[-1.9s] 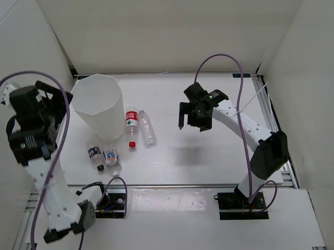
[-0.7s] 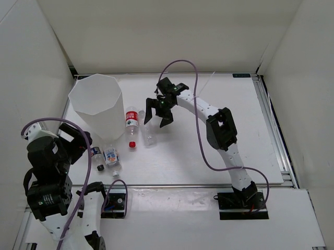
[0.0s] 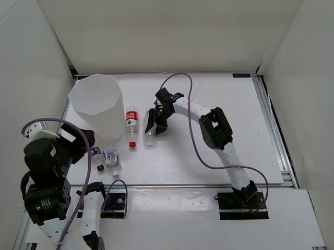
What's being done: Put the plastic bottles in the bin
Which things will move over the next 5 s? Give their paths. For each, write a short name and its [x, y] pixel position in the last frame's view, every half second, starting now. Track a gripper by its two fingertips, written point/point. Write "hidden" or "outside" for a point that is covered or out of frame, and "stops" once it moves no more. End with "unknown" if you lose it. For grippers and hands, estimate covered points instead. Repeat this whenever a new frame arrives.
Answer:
clear unlabeled bottle: [149, 130] [146, 75] [120, 63] [102, 66] [100, 75] hidden hidden hidden hidden hidden hidden
red-label bottle with red cap: [131, 127] [131, 127] [131, 127] [131, 127] [131, 127] [131, 127] [131, 127] [131, 127] [131, 127] [136, 129] [150, 108]
robot's left gripper: [75, 145]/[91, 130] [84, 157]/[97, 141] [81, 160]/[91, 144] [81, 153]/[94, 138] [83, 152]/[97, 138] [84, 158]/[95, 143] [87, 163]/[97, 146] [87, 164]/[96, 147] [89, 165]/[98, 149] [91, 165]/[100, 148] [97, 169]/[105, 152]
robot's right gripper: [146, 133]/[153, 136] [143, 91]/[149, 94] [115, 78]/[122, 76] [97, 80]/[104, 77] [92, 88]/[104, 82] [121, 65]/[138, 62] [148, 104]/[162, 105] [140, 131]/[153, 136] [131, 123]/[141, 131] [131, 124]/[136, 129] [152, 117]/[158, 121]

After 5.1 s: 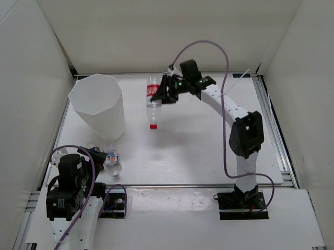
red-label bottle with red cap: [153, 102] [125, 70] [105, 75] [100, 94] [95, 104] stops
blue-and-orange-label bottle with white cap: [112, 159] [112, 159] [112, 159] [112, 159] [112, 159] [112, 159] [112, 159] [113, 158] [116, 159] [122, 156] [136, 123]
robot's left gripper: [98, 170]/[106, 153] [97, 169]/[109, 153] [97, 166]/[111, 152] [96, 174]/[110, 159] [94, 167]/[107, 151] [99, 157]/[113, 144] [105, 160]/[120, 148] [107, 169]/[121, 157] [112, 170]/[123, 159] [119, 168]/[131, 157] [129, 139]/[141, 130]
robot's right gripper: [151, 101]/[156, 104] [118, 68]/[125, 67] [97, 76]/[112, 72] [125, 62]/[143, 58] [142, 88]/[160, 82] [148, 88]/[166, 81] [154, 88]/[172, 82] [161, 87]/[179, 81] [162, 88]/[180, 82] [161, 89]/[179, 84] [163, 94]/[180, 90]

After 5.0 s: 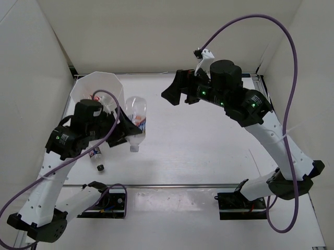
blue-and-orange-label bottle with white cap: [136, 122] [116, 79] [100, 69] [106, 93] [100, 98] stops
small bottle with black cap: [95, 155] [95, 155] [95, 155] [95, 155] [95, 155] [95, 155] [95, 154] [89, 135] [81, 112] [80, 85] [106, 97]
robot's left gripper: [129, 138]/[141, 130] [111, 94]/[124, 84] [101, 88]/[109, 73] [101, 92]/[107, 73] [95, 136]/[101, 117] [85, 161]/[94, 143] [82, 165]/[90, 148] [98, 165]/[103, 153] [87, 137]/[90, 124] [77, 90]/[86, 77] [66, 101]/[83, 88]
robot's right gripper: [163, 94]/[180, 90] [169, 94]/[187, 91] [181, 102]/[199, 99] [178, 102]/[196, 99] [177, 105]/[196, 102] [177, 106]/[195, 103] [181, 110]/[200, 107] [185, 110]/[204, 107] [179, 121]/[197, 119] [184, 124]/[201, 122] [191, 127]/[209, 126]

